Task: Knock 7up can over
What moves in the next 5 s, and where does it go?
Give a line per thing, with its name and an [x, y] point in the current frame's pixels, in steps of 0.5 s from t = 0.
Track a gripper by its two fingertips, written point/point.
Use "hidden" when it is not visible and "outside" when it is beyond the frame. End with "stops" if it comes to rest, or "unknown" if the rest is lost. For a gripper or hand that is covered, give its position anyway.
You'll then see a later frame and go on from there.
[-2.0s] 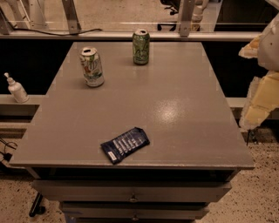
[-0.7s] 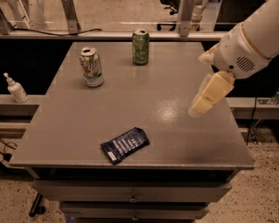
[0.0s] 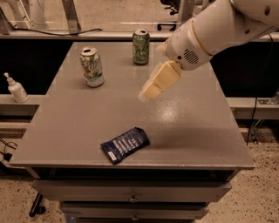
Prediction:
white 7up can: [92, 67] [92, 67] [92, 67] [92, 67] [92, 67] [92, 67] [92, 67] [93, 67] [96, 66] [105, 60] [115, 58]
robot gripper: [142, 99]/[157, 49] [139, 100]/[155, 51] [129, 102]/[147, 55] [104, 101]/[128, 59] [86, 99]/[115, 61] [78, 94]/[108, 61] [71, 87]/[100, 58] [74, 78]/[95, 58] [82, 71]/[94, 61] [92, 66]/[104, 54] [103, 65]/[112, 53]

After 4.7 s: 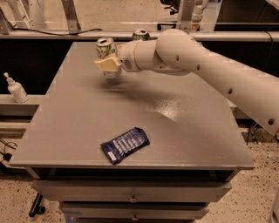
white 7up can: [109, 58] [118, 58] [128, 58] [139, 64] [148, 65] [154, 66] [155, 70] [155, 74] [152, 76] [151, 88] [150, 90]
robot gripper: [95, 64]/[107, 52] [107, 66]/[115, 53] [119, 68]/[124, 54] [132, 75]/[134, 59] [142, 77]/[144, 61] [150, 79]/[151, 62] [153, 83]/[152, 66] [154, 86]/[152, 69] [150, 91]/[146, 70] [155, 98]/[141, 62] [162, 97]/[147, 55]

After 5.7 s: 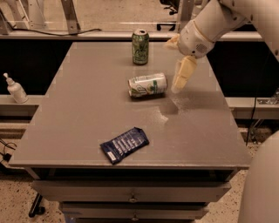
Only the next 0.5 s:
robot gripper: [175, 91]/[164, 46] [191, 87]/[186, 41]

